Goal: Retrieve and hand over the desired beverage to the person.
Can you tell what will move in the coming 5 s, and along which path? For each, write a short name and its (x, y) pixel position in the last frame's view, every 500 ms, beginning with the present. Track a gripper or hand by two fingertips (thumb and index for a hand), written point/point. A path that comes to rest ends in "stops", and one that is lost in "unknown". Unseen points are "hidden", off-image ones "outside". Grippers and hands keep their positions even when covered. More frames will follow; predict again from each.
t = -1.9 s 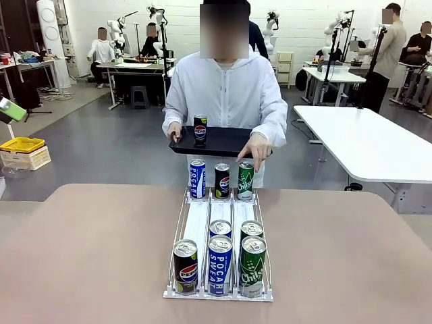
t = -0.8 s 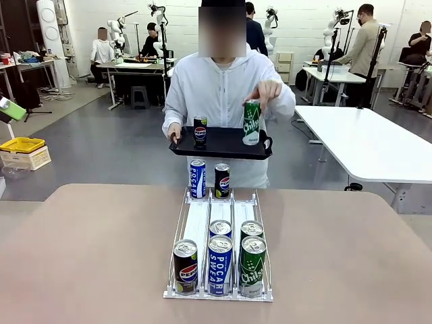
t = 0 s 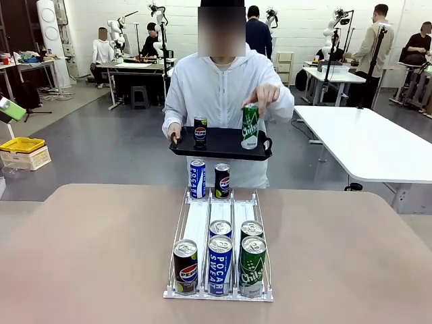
green Chilsung Cider can: (250, 126) (246, 169) (245, 179) stops
hand on the left: (178, 140)/(175, 144) (178, 139)/(175, 142) (177, 139)/(173, 143) (175, 140)/(172, 144) (174, 141)/(170, 145) (173, 140)/(170, 145) (177, 137)/(173, 143) (183, 134)/(178, 140) (186, 133)/(179, 140) stops
hand on the right: (243, 105)/(261, 116) (240, 150)/(256, 161) (251, 152)/(262, 165) (265, 143)/(270, 158) (266, 141)/(266, 151) (264, 140)/(264, 150) (267, 136)/(268, 147) (270, 133)/(274, 144) (271, 133)/(275, 144) outside outside
robot's right gripper: outside outside outside outside (409, 146)/(385, 137) (345, 182)/(307, 173) (330, 188)/(292, 178) (331, 187)/(293, 177) (315, 214)/(274, 207) (292, 248)/(248, 241) (281, 247)/(240, 242)

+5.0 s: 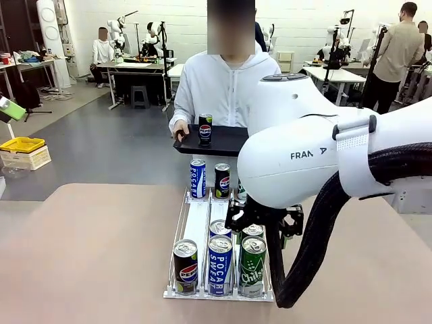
black serving tray: (225, 141) (225, 141) (225, 140) (225, 140) (225, 141) (225, 141) (225, 141) (225, 141) (225, 140) (225, 139) (222, 133)
black Pepsi can: (205, 129) (205, 129) (205, 128) (205, 128) (205, 129) (205, 129) (205, 129) (205, 129) (205, 128) (204, 126) (200, 119)
green Chilsung Cider can: (252, 267) (252, 267) (252, 267) (253, 267) (253, 267) (254, 267) (255, 266) (258, 233) (263, 178) (266, 124) (257, 113)
green Chilsung Cider can: (251, 249) (251, 249) (251, 249) (251, 249) (251, 249) (251, 249) (251, 249) (252, 256) (254, 267) stops
hand on the left: (187, 134)/(180, 141) (187, 133)/(180, 141) (187, 132)/(180, 140) (187, 132)/(180, 140) (187, 133)/(180, 140) (187, 133)/(180, 140) (187, 133)/(180, 140) (187, 133)/(180, 140) (187, 133)/(180, 140) (185, 131)/(179, 138) (176, 124)/(174, 132)
hand on the right: outside outside outside outside outside outside outside outside (273, 133)/(278, 145) (274, 131)/(279, 146) (274, 122)/(278, 138)
robot's right gripper: (281, 247)/(240, 242) (283, 241)/(242, 238) (278, 245)/(238, 246) (280, 248)/(240, 249) (281, 252)/(242, 253) (273, 253)/(242, 254) (268, 253)/(245, 254) (274, 249)/(249, 249) (287, 162)/(255, 155) (286, 108)/(260, 102) (273, 98)/(249, 93)

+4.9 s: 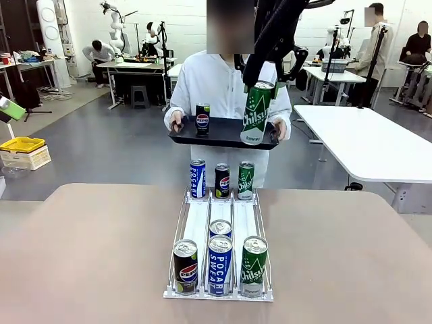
black serving tray: (223, 132) (217, 134) (216, 153) (214, 165) (213, 166) (212, 167) (213, 164) (214, 164) (213, 164) (213, 164) (223, 149)
black Pepsi can: (203, 119) (192, 120) (188, 138) (185, 149) (183, 151) (183, 151) (185, 148) (185, 147) (185, 147) (184, 148) (195, 134)
green Chilsung Cider can: (257, 113) (258, 115) (258, 115) (258, 116) (259, 116) (255, 119) (249, 132) (246, 142) (246, 148) (245, 155) (255, 138)
hand on the left: (179, 124)/(176, 131) (166, 125)/(164, 135) (158, 140)/(156, 153) (152, 150)/(151, 164) (150, 152)/(149, 166) (150, 152)/(149, 167) (152, 149)/(151, 164) (153, 148)/(151, 162) (153, 148)/(151, 162) (153, 148)/(151, 163) (164, 137)/(162, 149)
hand on the right: (273, 123)/(279, 138) (277, 120)/(275, 136) (275, 134)/(276, 150) (272, 143)/(276, 158) (270, 144)/(274, 158) (270, 144)/(275, 159) (270, 143)/(277, 157) (269, 143)/(277, 157) (268, 143)/(276, 157) (267, 144)/(275, 157) (272, 131)/(283, 140)
robot's right gripper: (273, 98)/(249, 92) (273, 99)/(249, 94) (274, 100)/(249, 95) (274, 100)/(249, 95) (274, 100)/(249, 95) (270, 103)/(248, 99) (261, 117)/(241, 114) (256, 135)/(236, 133) (262, 134)/(232, 131) (266, 129)/(232, 127) (341, 73)/(301, 76)

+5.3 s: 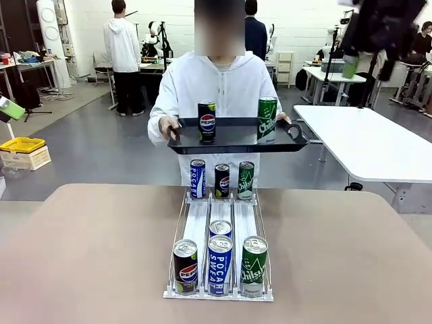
black serving tray: (236, 136) (268, 132) (297, 126) (319, 122) (333, 128) (351, 135) (368, 142) (378, 146) (381, 148) stops
black Pepsi can: (207, 122) (246, 120) (286, 115) (320, 115) (341, 124) (360, 131) (379, 138) (390, 142) stops
green Chilsung Cider can: (267, 121) (299, 115) (326, 108) (342, 105) (348, 113) (359, 119) (370, 125) (381, 130) stops
hand on the left: (178, 128)/(174, 138) (216, 126)/(216, 141) (257, 127)/(263, 138) (300, 132)/(308, 137) (331, 139)/(325, 144) (359, 148)/(354, 154) (387, 157)/(382, 163) (400, 162)/(395, 168) stops
hand on the right: (277, 118)/(290, 124) (282, 112)/(290, 117) outside (293, 107)/(304, 108) (306, 113)/(302, 121) outside outside outside outside outside outside
robot's right gripper: (382, 81)/(347, 78) (400, 134)/(371, 124) (398, 133)/(369, 123) (398, 133)/(369, 123) (398, 133)/(369, 123) (406, 132)/(382, 121) (426, 129)/(420, 117) outside/(423, 125) stops

